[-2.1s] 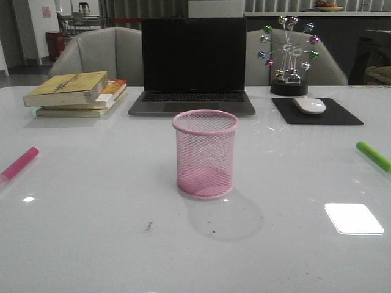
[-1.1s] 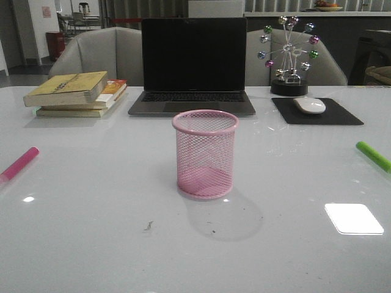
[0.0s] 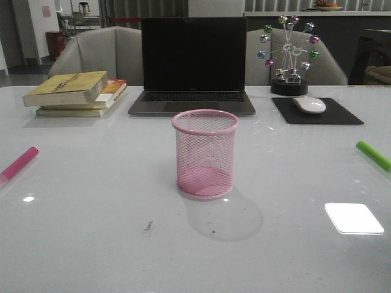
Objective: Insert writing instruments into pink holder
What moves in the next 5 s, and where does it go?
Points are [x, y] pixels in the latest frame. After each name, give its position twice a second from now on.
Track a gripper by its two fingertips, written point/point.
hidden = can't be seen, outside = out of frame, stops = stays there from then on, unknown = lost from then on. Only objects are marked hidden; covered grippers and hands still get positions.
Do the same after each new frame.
green marker: [378, 159] [378, 159] [378, 159] [378, 159] [369, 137] [354, 98] [257, 71] [211, 93] [203, 134] [201, 142] [201, 142]
robot's right gripper: outside outside outside [367, 159]/outside [367, 161]/[385, 162] [337, 88]/[355, 89] [236, 9]/[254, 10] [196, 71]/[214, 69] [196, 52]/[225, 51] outside [388, 32]/outside

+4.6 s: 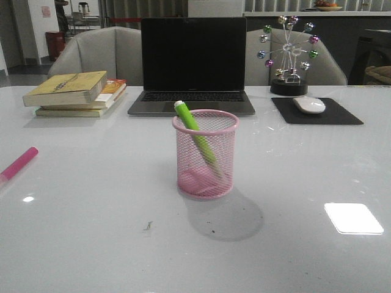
pink marker: [16, 167] [16, 167] [16, 167] [16, 167] [16, 167] [16, 167] [14, 168] [23, 137] [68, 90] [127, 103] [187, 116]
robot's left gripper: outside outside outside outside/[1, 135] [5, 150]/[35, 152] [15, 160]/[43, 162] [15, 163]/[34, 165] [24, 145]/[36, 145] [97, 4]/[110, 2] outside [230, 61]/[245, 62]
robot's right gripper: outside [388, 31]/outside [385, 27]/outside stops

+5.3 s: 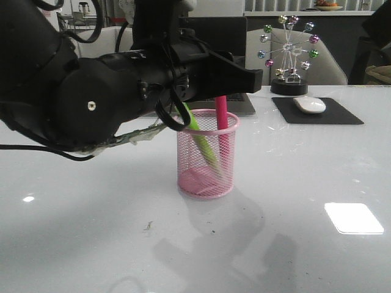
pink marker: [222, 124] [208, 139] [205, 141] stops
robot's left gripper: [229, 71]/[254, 73] [203, 42]/[231, 46] [39, 11]/[58, 18] outside outside outside outside outside outside outside outside
robot's right gripper: [385, 27]/outside [385, 27]/outside [385, 27]/outside outside outside stops

